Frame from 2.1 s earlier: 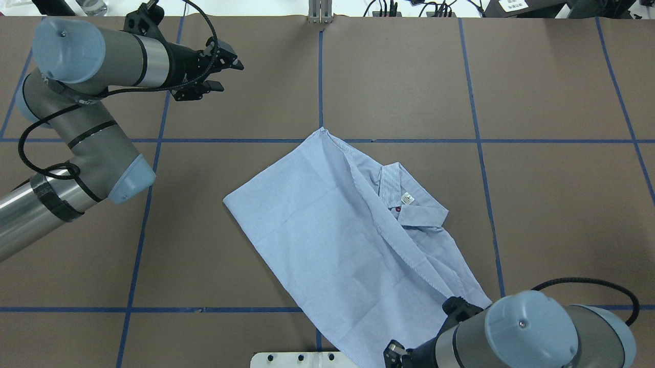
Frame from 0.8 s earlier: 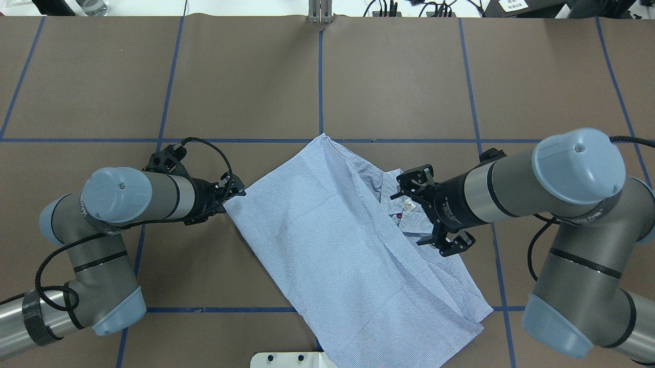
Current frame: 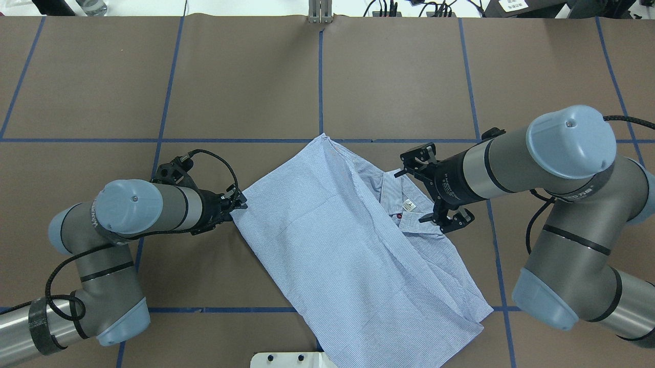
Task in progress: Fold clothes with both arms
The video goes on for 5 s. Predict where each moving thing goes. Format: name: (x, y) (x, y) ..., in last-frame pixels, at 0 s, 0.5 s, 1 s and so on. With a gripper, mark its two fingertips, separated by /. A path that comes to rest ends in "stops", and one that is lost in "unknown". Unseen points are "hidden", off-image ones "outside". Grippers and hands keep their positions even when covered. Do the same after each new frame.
light blue shirt: (357, 252) (355, 249) (346, 236) (330, 212) (315, 188) stops
robot's left gripper: (230, 216)/(245, 204) (235, 207)/(235, 207) (243, 151)/(243, 151) (256, 86)/(256, 86) (246, 65)/(257, 59) (199, 82)/(223, 68) (188, 88)/(213, 73) stops
robot's right gripper: (398, 177)/(420, 217) (395, 176)/(417, 216) (393, 176)/(415, 215) (392, 176)/(415, 216) (379, 173)/(401, 211) (346, 212)/(373, 243) (342, 259)/(379, 274) (355, 269)/(394, 278) (378, 272)/(418, 281) (374, 270)/(415, 280) (359, 238)/(398, 249)

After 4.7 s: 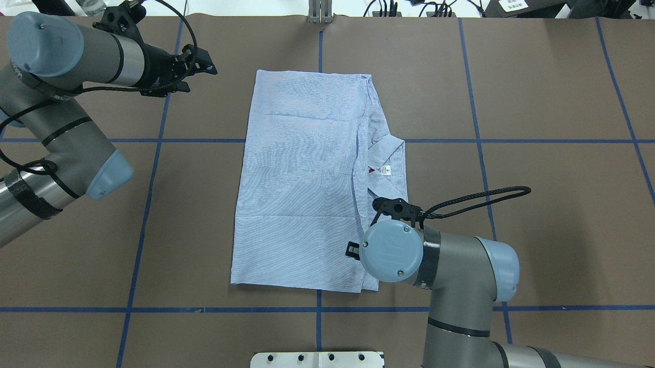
robot's right gripper: (364, 257)/(404, 268) (357, 225)/(395, 234) (369, 209)/(406, 217) (391, 211)/(429, 220) (373, 214)/(407, 236) (359, 221)/(380, 255) (356, 244)/(372, 281) (354, 259)/(370, 296) (355, 262)/(370, 296) (358, 271)/(364, 286) (360, 277)/(360, 277)

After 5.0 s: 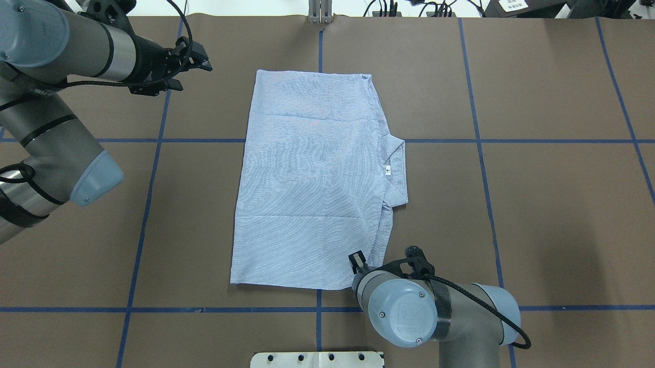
light blue shirt: (312, 184) (317, 186) (319, 187) (319, 187) (319, 187) (319, 187) (319, 187) (319, 188) (321, 192) (320, 180) (320, 162)
robot's left gripper: (182, 86)/(208, 68) (196, 123)/(219, 98) (226, 234)/(245, 209) (230, 292)/(248, 270) (233, 298)/(251, 277) (235, 297)/(250, 279) (237, 294)/(249, 279) (244, 285)/(245, 284) (251, 280)/(251, 279) (250, 254)/(251, 253) (253, 188)/(253, 188)
robot's right gripper: (360, 277)/(360, 278) (368, 277)/(368, 278) (369, 279)/(369, 279) (369, 279)/(369, 279) (369, 279)/(369, 279) (369, 279)/(369, 279) (369, 279)/(370, 279) (370, 280)/(370, 280) (372, 277)/(372, 277) (384, 240)/(385, 240) (381, 171)/(381, 172)

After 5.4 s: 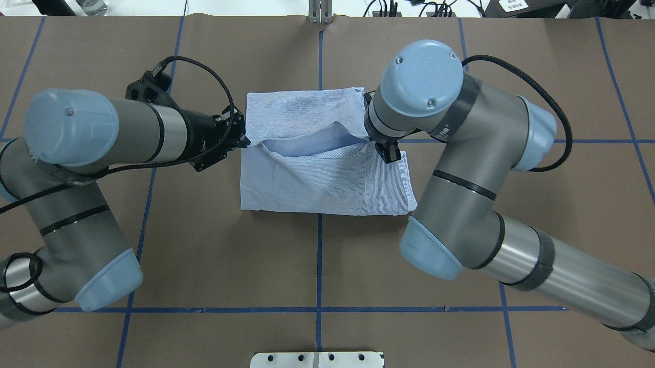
light blue shirt: (320, 154) (320, 148) (320, 142) (319, 136) (319, 131) stops
robot's left gripper: (245, 141)/(246, 140) (246, 102)/(247, 101) (254, 91)/(255, 91) (258, 84)/(259, 83) (236, 71)/(253, 53) (213, 76)/(240, 54) (151, 103)/(186, 97) (38, 105)/(73, 116) outside outside outside
robot's right gripper: (373, 136)/(373, 136) (367, 108)/(367, 108) (362, 98)/(363, 99) (365, 85)/(365, 87) (367, 43)/(379, 65) (379, 40)/(398, 72) (444, 68)/(474, 94) (547, 107)/(585, 125) (640, 155)/outside outside outside

